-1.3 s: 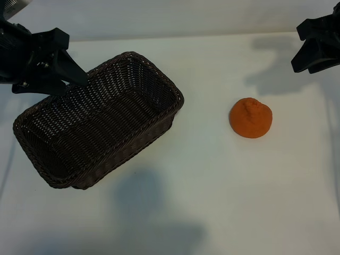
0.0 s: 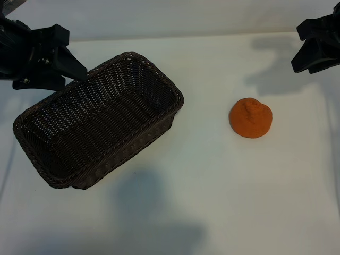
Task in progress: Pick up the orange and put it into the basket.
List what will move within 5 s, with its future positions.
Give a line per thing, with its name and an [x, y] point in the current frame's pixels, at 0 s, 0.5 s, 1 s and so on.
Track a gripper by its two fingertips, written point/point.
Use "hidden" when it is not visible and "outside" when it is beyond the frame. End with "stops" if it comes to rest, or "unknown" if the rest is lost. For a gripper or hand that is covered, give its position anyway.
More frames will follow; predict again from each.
robot's left gripper: [64, 85]/[85, 76] [56, 91]/[78, 84] [25, 97]/[51, 90] outside outside outside outside [5, 147]/[23, 130] [31, 150]/[49, 135] [36, 153]/[50, 141] [41, 153]/[47, 148]

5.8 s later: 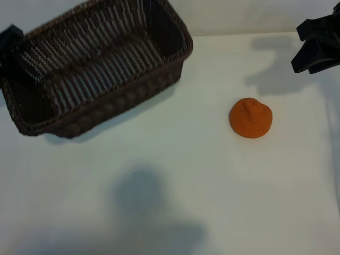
dark brown wicker basket: [96, 64] [94, 56] [98, 54] [116, 63] [135, 83] [149, 95] [157, 102] [157, 103] [158, 98] [160, 103] [161, 105]
robot's left gripper: [25, 90]/[31, 85] [9, 86]/[17, 82] [14, 59]/[22, 56] [38, 53]/[46, 51] [67, 72]/[75, 71] [82, 90]/[90, 89] [91, 98]/[98, 96] [93, 100]/[100, 98] [94, 94]/[101, 93] [97, 101]/[104, 99] [101, 104]/[107, 102]

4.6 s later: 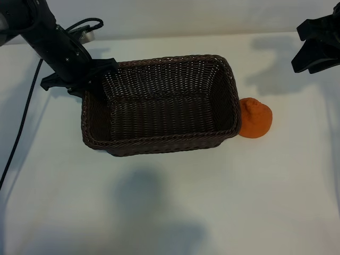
robot's left gripper: [99, 102]/[105, 101] [101, 104]/[107, 102] [98, 104]/[112, 101] [97, 106]/[112, 102] [86, 100]/[101, 95] [70, 74]/[86, 70] [46, 37]/[64, 33] [64, 52]/[81, 47] [61, 54]/[78, 51] [63, 69]/[80, 65] [63, 68]/[80, 66]

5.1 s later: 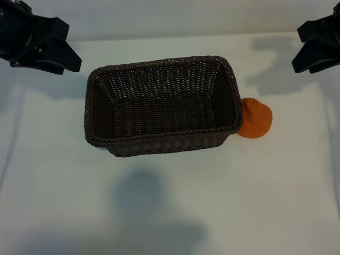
orange: [251, 118] [251, 118] [251, 118] [251, 118] [251, 118] [251, 118] [252, 118] [252, 117] [254, 113] [272, 95] [287, 78]
robot's right gripper: [295, 67]/[308, 68] [301, 66]/[322, 65] [294, 76]/[317, 75] [275, 88]/[294, 87] [266, 95]/[283, 91] [258, 99]/[274, 95] [252, 107]/[267, 102] [252, 118]/[267, 114] [259, 114]/[260, 114] [278, 102]/[280, 102] [297, 73]/[298, 73]

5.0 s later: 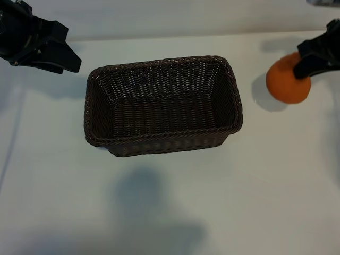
orange: [288, 78] [269, 76] [231, 72] [206, 81] [190, 87] [175, 92] [169, 98] [176, 108] [182, 118] [184, 121] [184, 121]
robot's right gripper: [296, 76]/[298, 76] [276, 71]/[277, 71] [238, 68]/[240, 67] [212, 76]/[213, 76] [186, 64]/[188, 63] [179, 86]/[181, 86] [173, 92]/[174, 92] [175, 104]/[176, 103] [168, 110]/[183, 102] [162, 97]/[177, 89] [187, 90]/[201, 79]

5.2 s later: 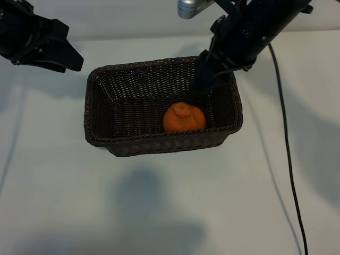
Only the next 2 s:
robot's right gripper: [195, 91]/[209, 79] [244, 60]/[260, 54] [272, 47]/[288, 39] [273, 47]/[291, 40] [273, 47]/[291, 40]

